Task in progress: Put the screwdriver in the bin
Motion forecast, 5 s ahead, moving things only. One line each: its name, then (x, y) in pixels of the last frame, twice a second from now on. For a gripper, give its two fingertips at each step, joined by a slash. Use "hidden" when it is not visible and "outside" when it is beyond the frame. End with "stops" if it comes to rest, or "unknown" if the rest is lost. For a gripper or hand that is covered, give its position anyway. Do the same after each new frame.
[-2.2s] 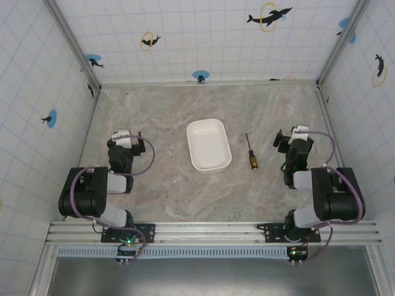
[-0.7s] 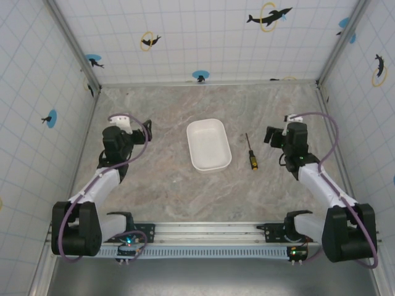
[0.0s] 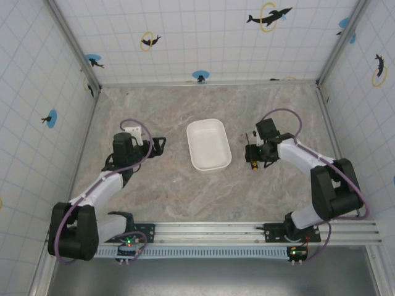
black and yellow screwdriver: (251, 153) (251, 153) (251, 153) (252, 141) (243, 99) (221, 118) (214, 137) (212, 145) (211, 147) stops
robot's right gripper: (246, 157)/(262, 156) (246, 161)/(257, 160) (249, 160)/(255, 160) (252, 157)/(257, 157) (236, 107)/(241, 108) (215, 131)/(221, 131) (213, 151)/(218, 151) (212, 155)/(217, 154) (209, 155)/(214, 154) (208, 155)/(215, 154) (208, 154)/(220, 152)

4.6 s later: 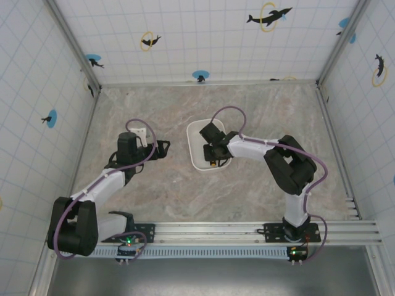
robot's left gripper: (152, 145)/(169, 143) (152, 145)/(169, 143) (144, 136)/(163, 135) (124, 121)/(146, 120) (118, 133)/(140, 132) stops
robot's right gripper: (207, 155)/(216, 154) (208, 152)/(220, 150) (217, 137)/(231, 132) (262, 131)/(279, 131) (283, 131)/(302, 134) (288, 127)/(307, 131) (285, 131)/(303, 135) (282, 131)/(303, 136) stops

